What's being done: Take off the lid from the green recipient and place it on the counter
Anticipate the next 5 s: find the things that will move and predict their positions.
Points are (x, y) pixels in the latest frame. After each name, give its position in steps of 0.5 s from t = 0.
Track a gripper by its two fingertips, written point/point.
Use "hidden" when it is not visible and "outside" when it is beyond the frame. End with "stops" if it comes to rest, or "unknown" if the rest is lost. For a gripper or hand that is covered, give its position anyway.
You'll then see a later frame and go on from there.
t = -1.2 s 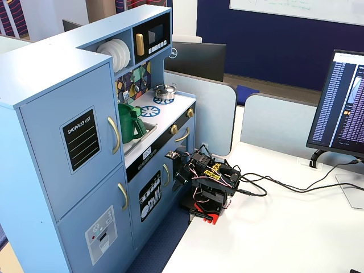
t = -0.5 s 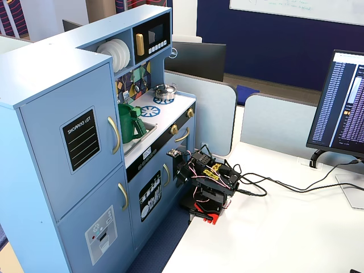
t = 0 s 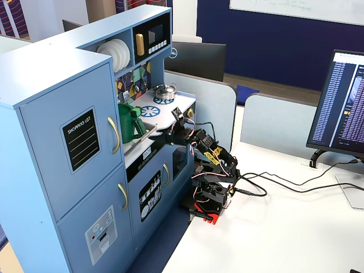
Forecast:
green lid: (125, 111) (125, 111) (125, 111) (125, 111) (124, 111) (124, 109) (130, 102) (150, 90) (154, 101) (157, 109) (158, 114)
black robot gripper: (148, 138)/(156, 131) (137, 122)/(148, 110) (131, 118)/(141, 107) (127, 116)/(138, 106) (127, 115)/(136, 106) (129, 111)/(136, 105) (135, 104)/(142, 98) (156, 94)/(163, 89) (159, 105)/(167, 101) (161, 112)/(169, 109) (159, 114)/(170, 112)

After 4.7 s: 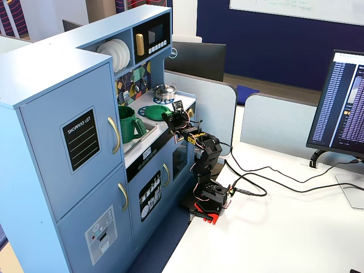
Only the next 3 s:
black robot gripper: (162, 115)/(170, 112) (156, 114)/(170, 111) (159, 139)/(166, 137) (162, 165)/(162, 163) (166, 184)/(164, 182) (176, 191)/(175, 189) (174, 189)/(173, 188)

